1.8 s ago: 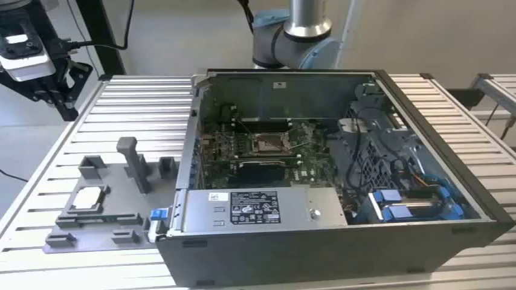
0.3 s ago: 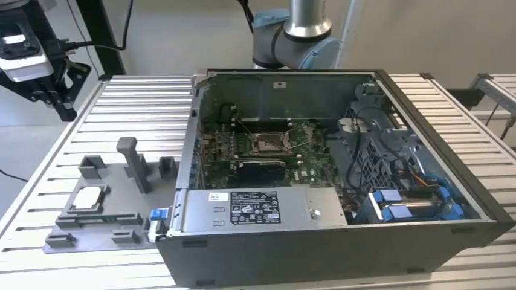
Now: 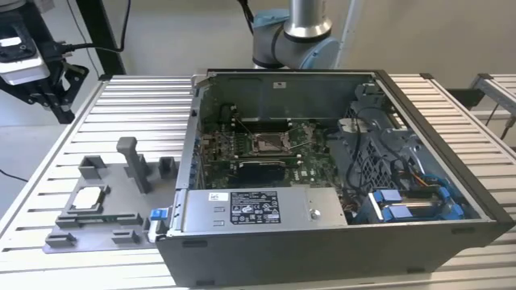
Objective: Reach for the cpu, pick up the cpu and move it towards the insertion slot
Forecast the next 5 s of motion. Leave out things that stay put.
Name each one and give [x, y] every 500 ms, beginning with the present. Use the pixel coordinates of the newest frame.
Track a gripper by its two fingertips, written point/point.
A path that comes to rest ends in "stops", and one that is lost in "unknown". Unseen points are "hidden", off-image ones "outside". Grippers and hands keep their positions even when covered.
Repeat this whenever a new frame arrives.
gripper: [74, 119]/[74, 119] [71, 124]/[71, 124] [70, 125]/[70, 125] [69, 126]/[69, 126] [69, 126]/[69, 126] [94, 119]/[37, 121] [94, 119]/[37, 121] [94, 120]/[37, 122] [95, 121]/[38, 123] [95, 123]/[39, 125] [95, 125]/[40, 127]

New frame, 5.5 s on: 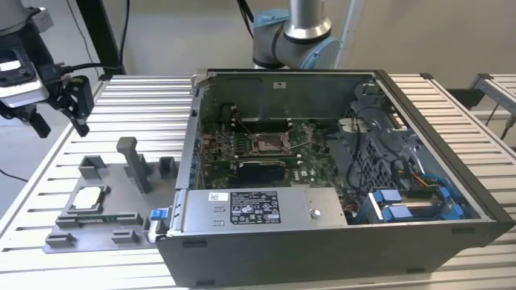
gripper: [96, 127]/[41, 129] [97, 129]/[42, 131] [98, 130]/[43, 132] [98, 131]/[44, 134] [99, 133]/[45, 135] [100, 134]/[46, 137] [100, 135]/[47, 137] [101, 136]/[47, 138] stops

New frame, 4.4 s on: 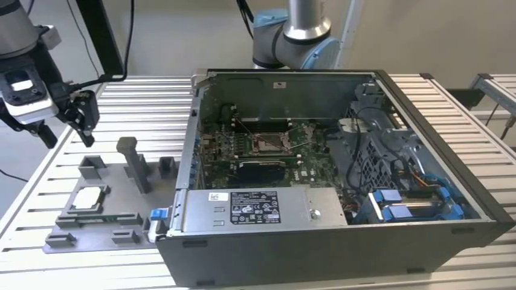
gripper: [101, 138]/[48, 140] [102, 139]/[49, 141] [103, 140]/[50, 142] [103, 141]/[51, 143] [104, 142]/[52, 144] [104, 143]/[52, 145] [105, 144]/[53, 146] [105, 145]/[54, 148] stops

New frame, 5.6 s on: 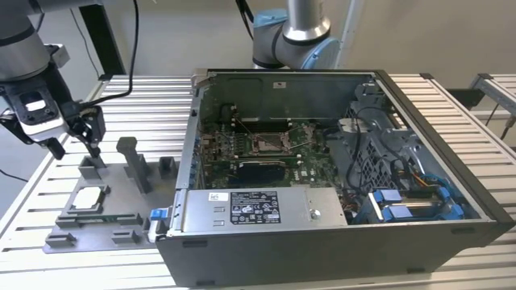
gripper: [107, 149]/[57, 152] [108, 151]/[58, 153] [108, 152]/[58, 155] [107, 154]/[58, 157] [107, 157]/[57, 159] [107, 159]/[58, 162] [107, 161]/[58, 164] [108, 163]/[59, 166] [109, 165]/[60, 168] stops

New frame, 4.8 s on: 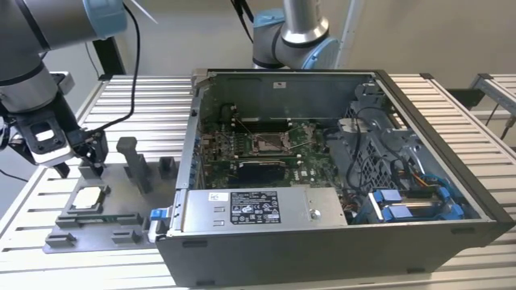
gripper: [110, 168]/[62, 171] [110, 169]/[63, 172] [111, 170]/[63, 172] [111, 170]/[63, 172] [111, 170]/[64, 173] [112, 173]/[65, 175] [113, 175]/[66, 178] [113, 178]/[66, 180] [112, 180]/[66, 183] [111, 184]/[65, 187] [111, 187]/[65, 190]

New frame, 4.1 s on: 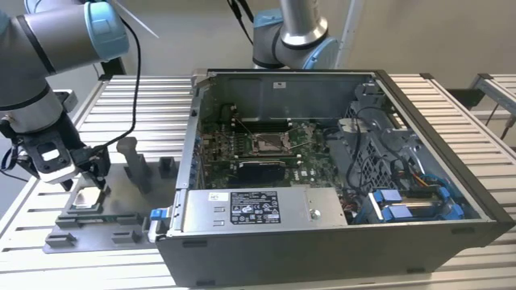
gripper: [112, 181]/[66, 184] [111, 185]/[65, 188] [112, 187]/[65, 190] [112, 189]/[66, 192] [113, 190]/[67, 193] [113, 192]/[68, 194] [114, 192]/[68, 195] [114, 192]/[68, 195] [114, 192]/[69, 195] [94, 197]/[94, 197] [94, 197]/[94, 197]

